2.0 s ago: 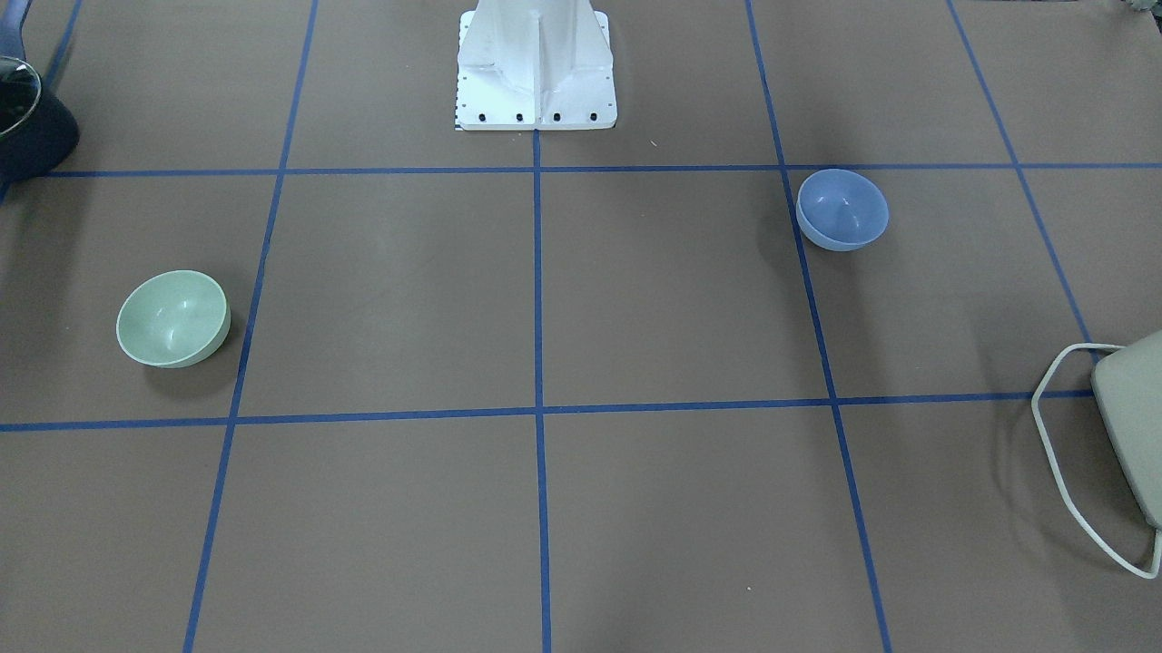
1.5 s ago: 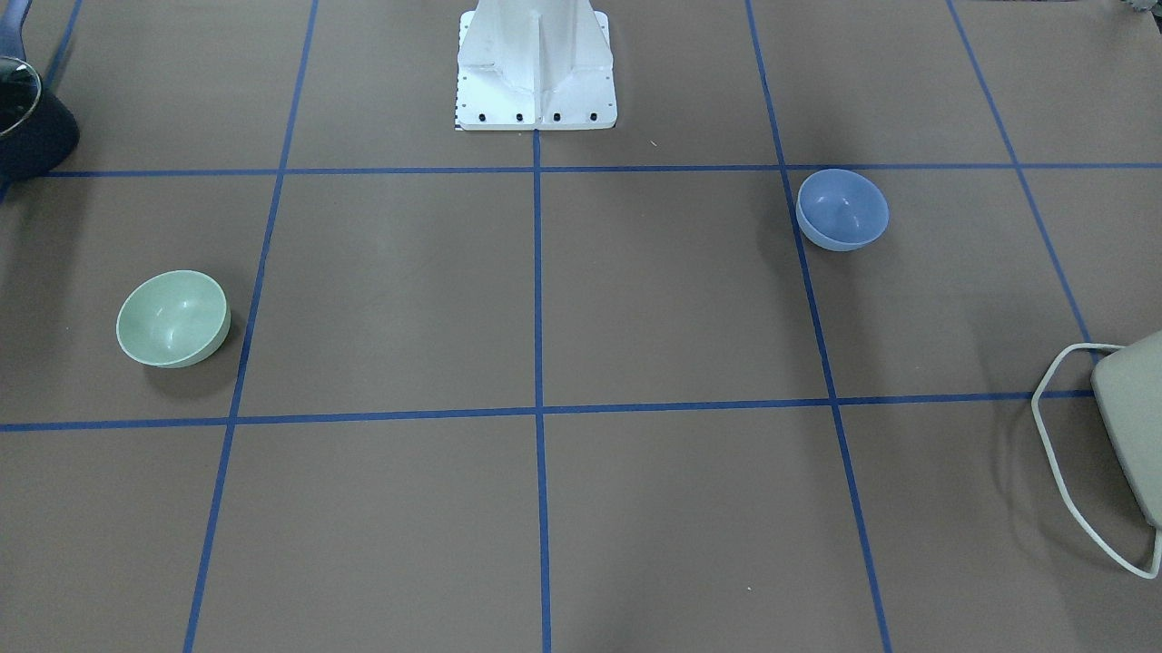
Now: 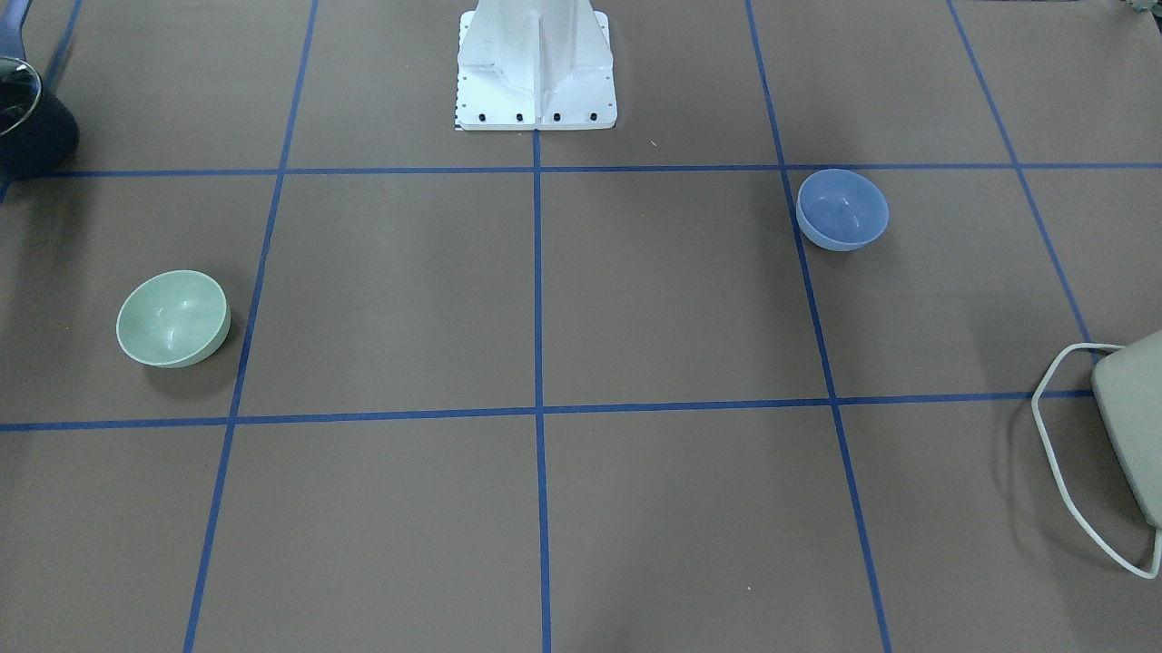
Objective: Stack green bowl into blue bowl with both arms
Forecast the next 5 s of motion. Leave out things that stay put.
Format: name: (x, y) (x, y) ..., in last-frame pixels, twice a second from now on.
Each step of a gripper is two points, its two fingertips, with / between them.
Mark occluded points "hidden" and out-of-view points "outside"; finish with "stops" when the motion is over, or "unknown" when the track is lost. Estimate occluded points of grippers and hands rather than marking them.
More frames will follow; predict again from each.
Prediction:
blue bowl: (842, 210) (842, 210) (842, 210) (842, 210) (834, 209) (788, 222) (692, 252) (631, 269) (569, 285) (533, 296) (536, 296)
robot's left gripper: outside (1094, 232)/(1033, 204) (968, 229)/(915, 208) (918, 230)/(870, 212) (877, 227)/(870, 224) (844, 228)/(842, 227) (726, 269)/(723, 268) (596, 299)/(593, 298) (576, 303)/(574, 302) (597, 318)/(571, 313) (676, 309)/(608, 290)

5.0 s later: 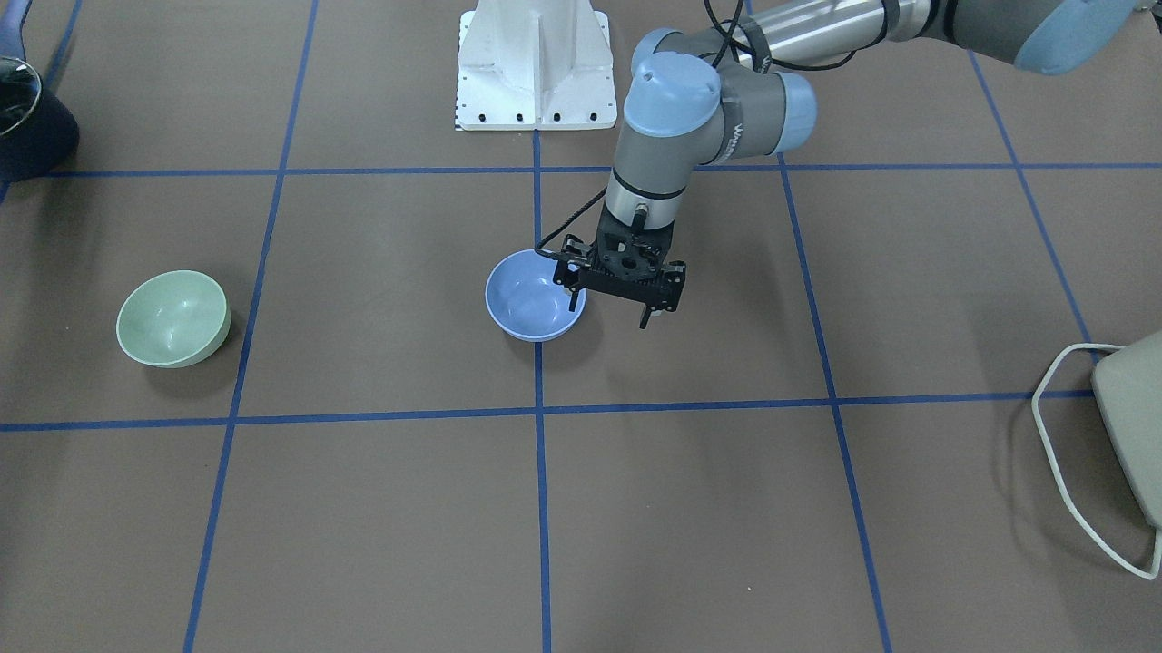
green bowl: (174, 319) (174, 319) (174, 319) (174, 319) (174, 319) (174, 319) (185, 322) (310, 317) (460, 309) (519, 301) (531, 293)
robot's left gripper: (669, 311)/(601, 293) (892, 284)/(809, 262) outside/(1110, 244) outside outside outside outside outside outside outside outside
robot's right gripper: outside (28, 280)/outside (87, 265)/(12, 276) (115, 268)/(39, 279) (146, 304)/(81, 317) (156, 339)/(112, 348) (141, 334)/(138, 335) (205, 342)/(202, 342) (408, 328)/(405, 328) (500, 281)/(497, 280) (497, 283)/(494, 282)

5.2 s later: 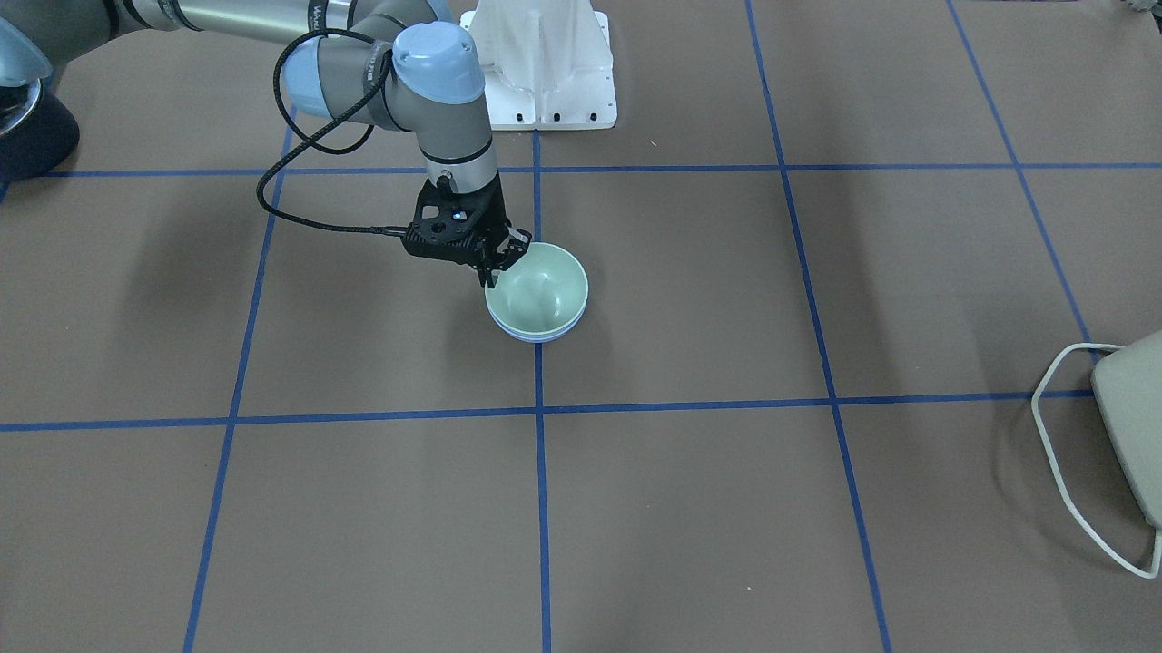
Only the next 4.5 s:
robot's right gripper: (494, 286)/(491, 286) (494, 287)/(491, 287) (500, 301)/(460, 296) (365, 360)/(287, 360) (70, 386)/outside outside outside outside stops

